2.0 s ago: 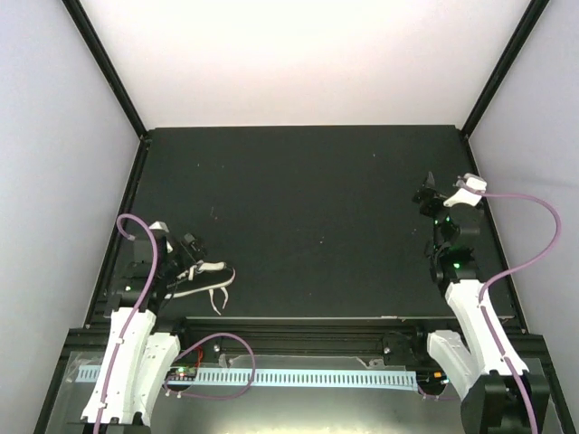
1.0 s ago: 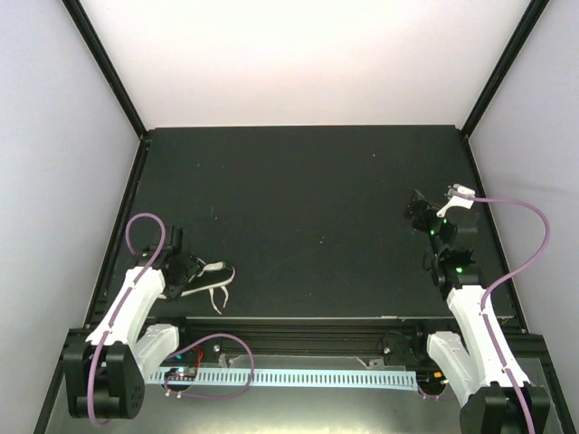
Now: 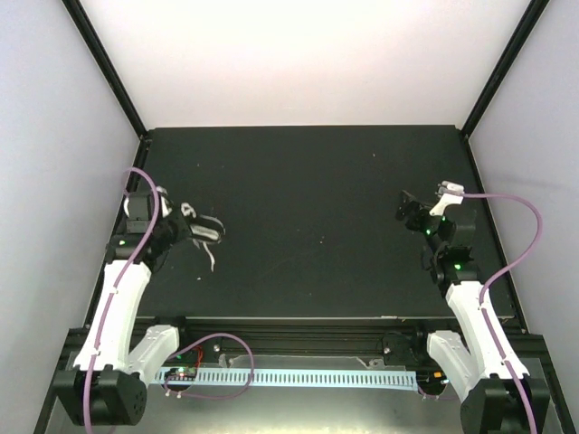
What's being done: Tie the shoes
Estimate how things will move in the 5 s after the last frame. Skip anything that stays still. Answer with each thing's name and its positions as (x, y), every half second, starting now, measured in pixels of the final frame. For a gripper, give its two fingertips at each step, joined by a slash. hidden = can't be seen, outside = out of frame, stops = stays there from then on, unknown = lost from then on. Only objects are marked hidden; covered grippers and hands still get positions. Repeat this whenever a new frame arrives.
black sneaker with white laces: (184, 227) (257, 213) (307, 232) (300, 247) (293, 251) stops
left gripper: (191, 223)/(191, 231) (254, 216)/(250, 223) (304, 232)/(298, 237) (303, 245)/(295, 249) (283, 226)/(275, 237) (251, 191)/(246, 211) (244, 201)/(239, 222) stops
right gripper: (404, 191)/(396, 217) (395, 193)/(392, 219) (394, 198)/(392, 222) (382, 213)/(381, 232) (365, 230)/(365, 246) (357, 242)/(356, 257) (357, 245)/(357, 257) (360, 241)/(360, 247) (355, 221)/(355, 227) (345, 203)/(345, 211) (351, 225)/(350, 242)

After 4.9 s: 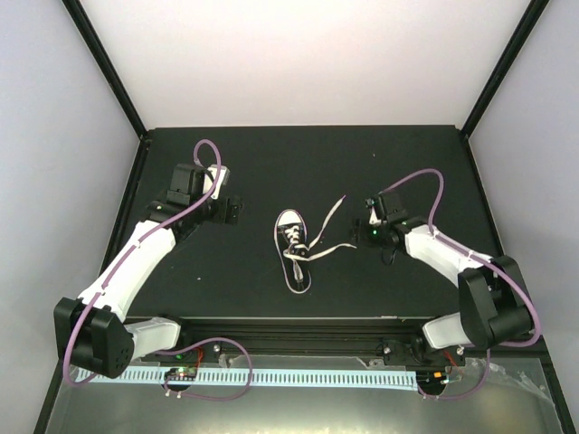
black sneaker with white laces: (293, 251) (293, 251) (293, 251) (293, 251) (293, 251) (293, 251) (293, 251) (293, 251) (294, 258) (296, 270) (296, 270)
left gripper: (242, 202)/(237, 222) (242, 201)/(236, 222) (243, 202)/(237, 223) (245, 207)/(238, 229) (238, 215)/(233, 238) (241, 210)/(236, 232) (246, 228)/(244, 247) (250, 247)/(253, 264) (251, 250)/(253, 267) (247, 253)/(249, 269) (248, 243)/(245, 262)
right gripper: (354, 224)/(353, 241) (331, 234)/(330, 250) (325, 241)/(327, 253) (320, 238)/(321, 244) (276, 197)/(277, 203) (254, 207)/(261, 223) (274, 233)/(279, 248) (296, 261)/(298, 274) (296, 268)/(299, 279) (295, 277)/(299, 289) (264, 235)/(270, 250)

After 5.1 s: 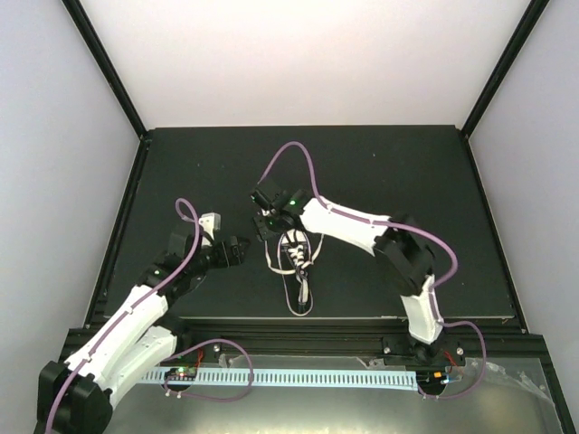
left gripper: (248, 241)/(244, 260) (239, 244)/(241, 264) (253, 250)/(254, 267) (277, 248)/(276, 263) (300, 240)/(297, 252) (299, 237)/(297, 249) (284, 250)/(283, 256) (281, 251)/(281, 257) (281, 251)/(281, 257) (288, 253)/(287, 259) (298, 256)/(296, 261)
right gripper: (255, 223)/(262, 240) (252, 226)/(261, 239) (275, 200)/(279, 210) (293, 189)/(294, 196) (298, 195)/(299, 203) (299, 195)/(300, 203) (312, 194)/(313, 212) (318, 208)/(323, 222) (320, 214)/(326, 224) (322, 208)/(325, 214) (323, 194)/(323, 201)

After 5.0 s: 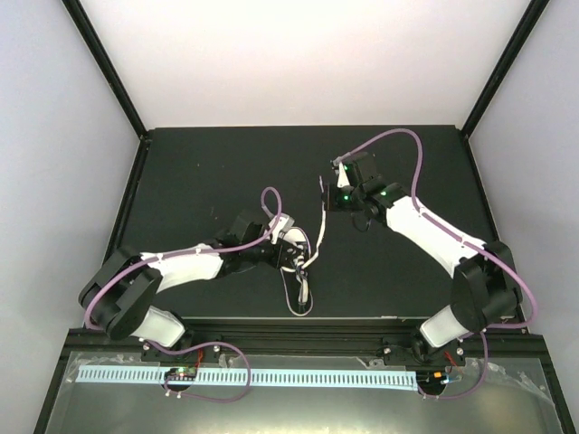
left gripper: (298, 256)/(296, 261) (302, 256)/(300, 261) (308, 250)/(306, 255) (307, 245)/(305, 250) (303, 250)/(301, 255) (291, 258)/(290, 263) (284, 260)/(283, 265) (280, 262)/(279, 267) (280, 262)/(279, 267) (280, 263)/(279, 267) (285, 257)/(284, 262)
right gripper: (323, 194)/(323, 201) (311, 189)/(312, 195) (305, 184)/(305, 190) (302, 182)/(302, 187) (296, 183)/(297, 189) (269, 196)/(271, 204) (282, 213)/(286, 225) (295, 232)/(300, 244) (287, 240)/(293, 251) (284, 244)/(290, 253) (290, 243)/(295, 250)

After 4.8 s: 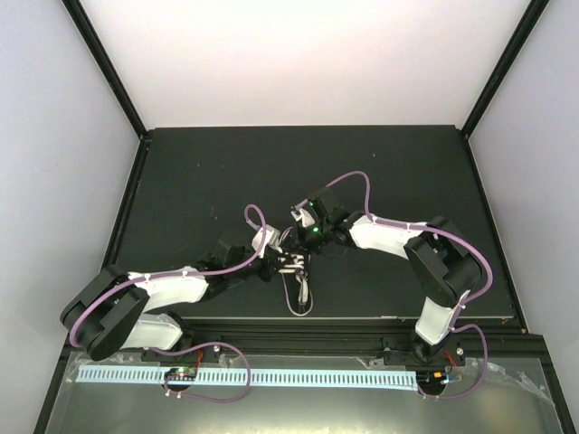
left gripper: (280, 263)/(279, 268) (290, 251)/(289, 256) (285, 258)/(284, 263) stops
right gripper: (283, 246)/(289, 253) (298, 240)/(302, 247) (317, 256)/(319, 265) (316, 245)/(320, 256) (311, 248)/(315, 256) (313, 250)/(317, 258) (294, 277)/(299, 283) (293, 284)/(300, 294) (296, 271)/(304, 282) (292, 263)/(299, 274) (294, 260)/(299, 267)

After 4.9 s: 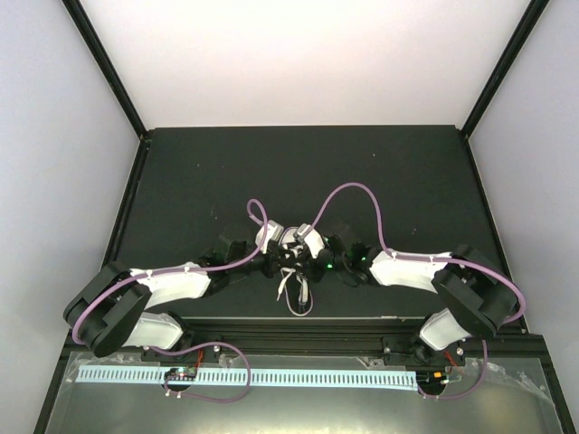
left gripper: (285, 257)/(284, 263) (275, 263)/(271, 277) (275, 260)/(271, 275) (285, 256)/(282, 269) (290, 256)/(288, 268) (292, 256)/(291, 268) (296, 258)/(295, 266) (290, 260)/(289, 265) stops
right gripper: (293, 260)/(299, 268) (299, 260)/(302, 266) (301, 259)/(303, 265) (302, 259)/(304, 264) (302, 259)/(303, 264) (301, 258)/(303, 263) (301, 258)/(303, 263) (300, 259)/(302, 265) (302, 254)/(307, 265) (288, 242)/(297, 254) (283, 249)/(292, 259)

